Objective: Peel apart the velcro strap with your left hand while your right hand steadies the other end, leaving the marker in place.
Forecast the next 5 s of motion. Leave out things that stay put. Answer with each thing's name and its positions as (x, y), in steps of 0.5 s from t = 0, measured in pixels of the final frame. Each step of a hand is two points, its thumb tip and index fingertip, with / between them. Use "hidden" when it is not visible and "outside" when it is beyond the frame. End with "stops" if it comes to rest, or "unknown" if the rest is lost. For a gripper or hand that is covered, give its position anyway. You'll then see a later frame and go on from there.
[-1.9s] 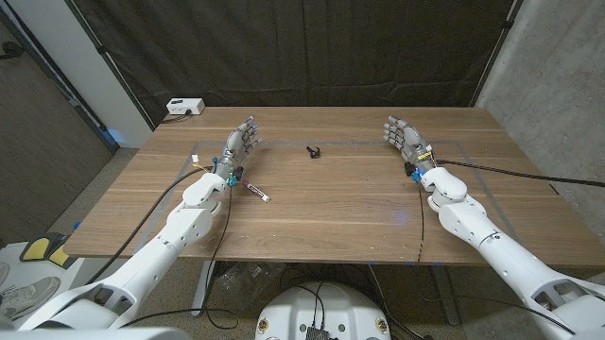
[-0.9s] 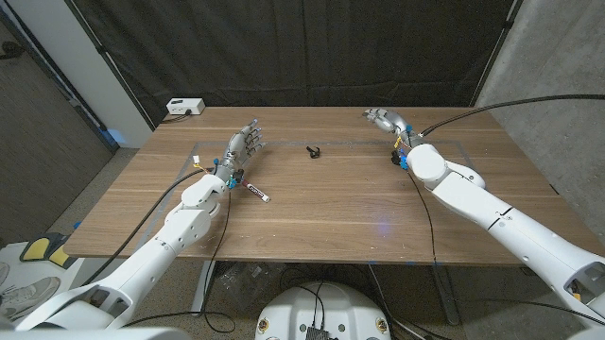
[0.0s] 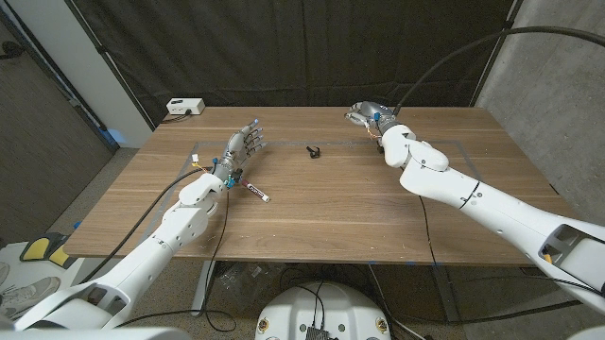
right robot hand: (346, 116)/(350, 110) (337, 121)/(340, 114) (330, 129)/(333, 121) (323, 136)/(325, 128) (318, 142)/(320, 134) (317, 147)/(317, 138) (315, 151)/(315, 143) (315, 154)/(314, 147) (315, 155)/(314, 150) (317, 154)/(315, 148) (319, 147)/(317, 140)

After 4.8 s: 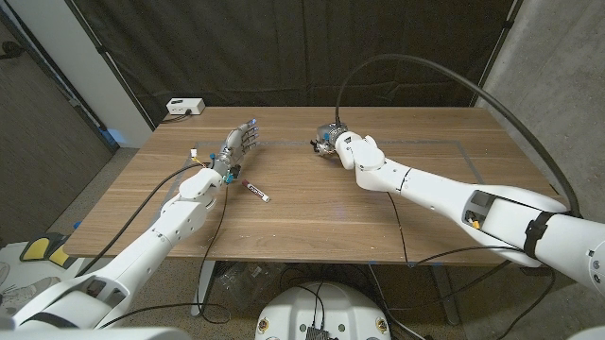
black velcro strap: (315, 145) (315, 138) (313, 131) (311, 126) (308, 123) (306, 121) (305, 119) (303, 117) (303, 115) stops
left robot hand: (254, 120)/(257, 128) (264, 120)/(266, 126) (275, 124)/(277, 119) (285, 121)/(283, 113) (289, 116)/(285, 104) (292, 116)/(290, 104) (295, 115)/(295, 105) (298, 115)/(299, 105) (298, 112)/(300, 104) (299, 109)/(301, 103) (297, 106)/(300, 103)
right robot hand: (319, 150)/(317, 144) (319, 143)/(317, 135) (316, 137)/(313, 129) (313, 131)/(311, 124) (310, 128)/(308, 120) (308, 126)/(306, 118) (306, 124)/(304, 117) (304, 123)/(302, 115) (304, 122)/(302, 114) stops

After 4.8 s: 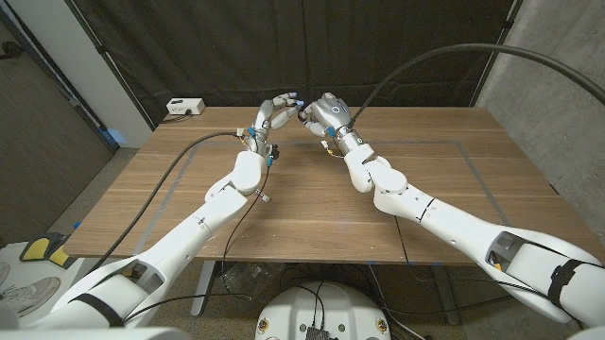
black velcro strap: (302, 113) (301, 108) (302, 101) (306, 95) (331, 86) (327, 91) (317, 99) (315, 101) (312, 104) stops
left robot hand: (299, 107)/(302, 103) (295, 106)/(298, 102) (298, 105)/(301, 102) (302, 103)/(303, 100) (305, 105)/(305, 102) (309, 99)/(306, 97) (313, 93)/(308, 90) (318, 94)/(313, 87) (322, 95)/(318, 83) (326, 97)/(322, 84) (321, 97)/(316, 85)
right robot hand: (304, 120)/(302, 112) (304, 113)/(303, 108) (310, 107)/(306, 101) (313, 98)/(309, 92) (332, 91)/(330, 85) (328, 97)/(326, 92) (319, 105)/(317, 100) (316, 108)/(314, 103) (313, 110)/(311, 105) stops

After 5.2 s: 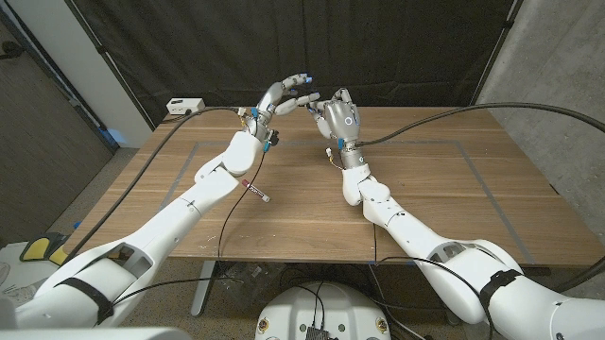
black velcro strap: (308, 103) (308, 103) (308, 102) (308, 101) (307, 102) (308, 100) (309, 99) (313, 95) (320, 93) (320, 95) (317, 100)
left robot hand: (319, 95)/(311, 79) (319, 97)/(314, 82) (316, 93)/(311, 81) (316, 91)/(312, 84) (318, 90)/(314, 87) (314, 89)/(311, 87) (310, 87)/(308, 87) (306, 85)/(304, 87) (309, 82)/(306, 85) (319, 84)/(315, 81) (333, 90)/(326, 78)
right robot hand: (309, 109)/(307, 105) (309, 109)/(307, 105) (309, 107)/(307, 103) (308, 108)/(306, 104) (308, 110)/(306, 106) (309, 109)/(307, 104) (311, 107)/(309, 103) (317, 103)/(314, 98) (322, 101)/(320, 96) (321, 103)/(319, 99) (316, 108)/(314, 103)

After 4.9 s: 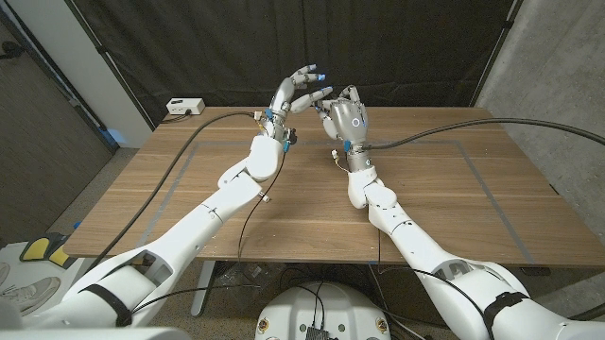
black velcro strap: (317, 100) (319, 102) (319, 99) (317, 100) (320, 95) (320, 95) (320, 96) (324, 93) (337, 89) (350, 86) (351, 85)
left robot hand: (332, 89)/(324, 77) (337, 95)/(333, 78) (326, 90)/(324, 85) (329, 93)/(325, 82) (329, 90)/(324, 87) (327, 86)/(323, 83) (326, 85)/(320, 85) (321, 84)/(316, 84) stops
right robot hand: (316, 108)/(314, 103) (319, 109)/(317, 104) (318, 108)/(315, 103) (315, 109)/(313, 104) (315, 109)/(313, 105) (317, 110)/(316, 105) (319, 110)/(318, 106) (329, 103)/(326, 97) (342, 97)/(339, 91) (355, 92)/(353, 84) (356, 91)/(354, 83)

